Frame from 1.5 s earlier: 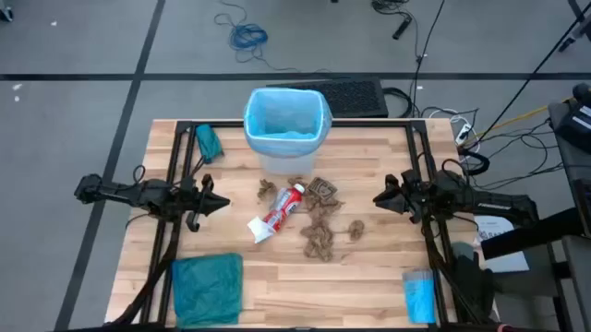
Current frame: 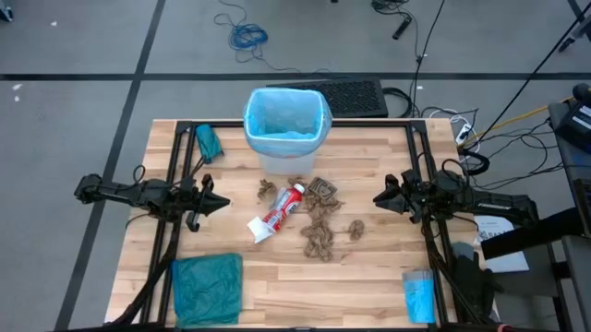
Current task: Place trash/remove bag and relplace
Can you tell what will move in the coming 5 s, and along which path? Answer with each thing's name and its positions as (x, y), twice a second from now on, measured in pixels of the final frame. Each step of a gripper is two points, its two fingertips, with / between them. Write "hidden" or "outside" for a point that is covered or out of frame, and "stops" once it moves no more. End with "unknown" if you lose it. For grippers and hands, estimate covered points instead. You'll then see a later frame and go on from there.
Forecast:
robot's left gripper: (232, 204)/(232, 205) (232, 204)/(232, 205) (232, 204)/(232, 205) (232, 204)/(232, 205) (232, 204)/(232, 205) (232, 204)/(232, 205) (232, 202)/(232, 203) (230, 205)/(229, 206) (207, 181)/(207, 183) (218, 171)/(218, 172) (230, 187)/(230, 188)
robot's right gripper: (374, 204)/(372, 201) (374, 204)/(372, 201) (374, 204)/(372, 201) (374, 204)/(372, 201) (374, 204)/(372, 201) (374, 204)/(372, 201) (374, 204)/(372, 200) (384, 181)/(382, 178) (400, 155)/(398, 150) (378, 161)/(378, 156) (365, 185)/(365, 180)

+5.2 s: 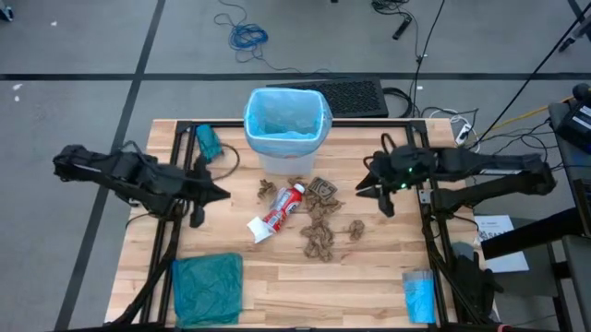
brown cardboard cup sleeve: (321, 189) (321, 189) (321, 189) (321, 189) (321, 189) (321, 189) (318, 189) (314, 188) (307, 181) (290, 146) (284, 113)
robot's left gripper: (233, 198)/(233, 199) (246, 210)/(246, 211) (251, 215)/(251, 216) stops
robot's right gripper: (355, 195)/(355, 190) (345, 200)/(346, 196) (348, 183)/(350, 181) (342, 188)/(344, 186) (335, 188)/(338, 185) (330, 188)/(334, 184) (328, 190)/(329, 190) (325, 191)/(325, 191) (328, 193)/(328, 193) (302, 145)/(302, 145) (295, 114)/(295, 114)

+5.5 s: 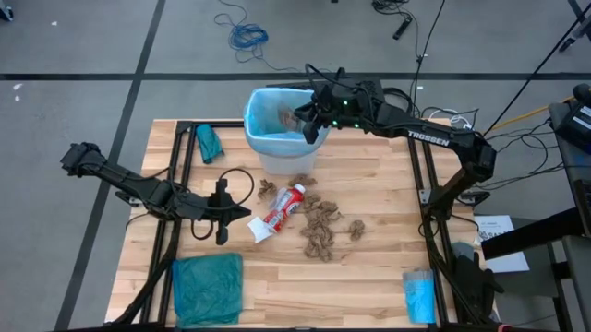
brown cardboard cup sleeve: (289, 118) (298, 130) (298, 130) (298, 130) (298, 130) (298, 130) (298, 130) (298, 130) (298, 130) (298, 130) hidden
small crumpled brown paper: (356, 230) (356, 230) (356, 230) (356, 230) (356, 230) (356, 230) (355, 229) (353, 226) (341, 205) (323, 166) (306, 141)
robot's right gripper: (295, 112)/(296, 111) (294, 112)/(296, 109) (297, 151)/(297, 147) (321, 205)/(321, 201) (351, 219)/(352, 216) (359, 235)/(361, 229) (357, 232)/(360, 222) (353, 228)/(354, 226) (339, 214)/(339, 214) (320, 148)/(320, 148) (294, 111)/(294, 111)

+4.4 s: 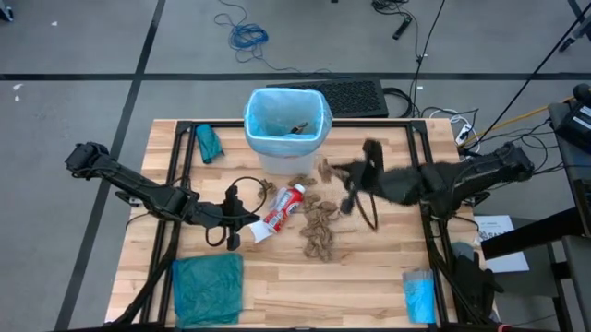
small crumpled brown paper: (327, 172) (310, 146) (292, 121) (281, 118) (276, 134) stops
robot's left gripper: (260, 220)/(260, 221) (261, 220)/(261, 221) (261, 220)/(261, 221) (261, 220)/(261, 221) (261, 220)/(261, 221) (261, 220)/(261, 221) (261, 220)/(261, 221) (273, 215)/(273, 216) (284, 204)/(284, 205) (284, 214)/(284, 215) (269, 232)/(269, 233)
robot's right gripper: (326, 163)/(326, 163) (299, 115)/(299, 115) (287, 111)/(287, 111) (286, 112)/(289, 106) (284, 116)/(289, 107) (317, 159)/(317, 149) (334, 213)/(334, 203) (336, 227)/(338, 219) (339, 230)/(341, 222) stops

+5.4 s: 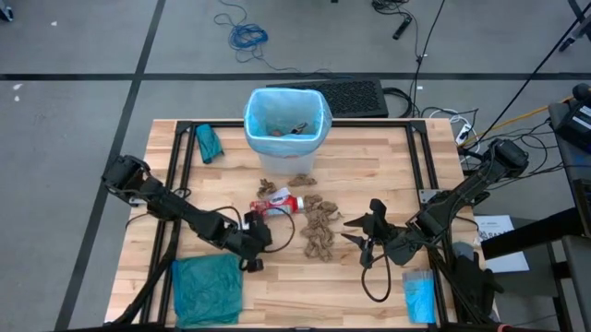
red bottle with white cap: (276, 206) (277, 206) (277, 206) (277, 206) (278, 206) (281, 208) (284, 193) (290, 157) (295, 127) (294, 120) (292, 113)
robot's left gripper: (273, 243)/(273, 244) (281, 206)/(281, 207) (273, 204)/(275, 215) (269, 197)/(273, 218) (270, 205)/(273, 225) (272, 206)/(275, 217) (278, 207)/(281, 219) (291, 176)/(295, 190) (296, 113)/(302, 126) (296, 92)/(303, 102) (287, 99)/(296, 113)

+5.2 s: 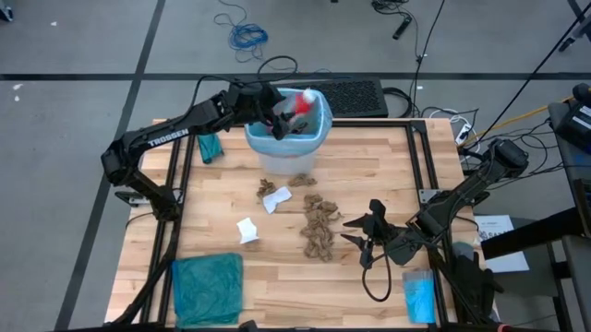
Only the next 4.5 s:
robot's left gripper: (286, 99)/(295, 114) (286, 99)/(295, 114) (280, 150)/(283, 168) (268, 205)/(268, 226) (268, 215)/(270, 234) stops
robot's right gripper: (341, 234)/(343, 225) (341, 234)/(343, 225) (341, 234)/(343, 225) (341, 233)/(343, 224) (341, 232)/(343, 224) (341, 232)/(343, 223) (341, 230)/(343, 221) (331, 218)/(333, 208) (332, 232)/(333, 222) (327, 224)/(328, 214)

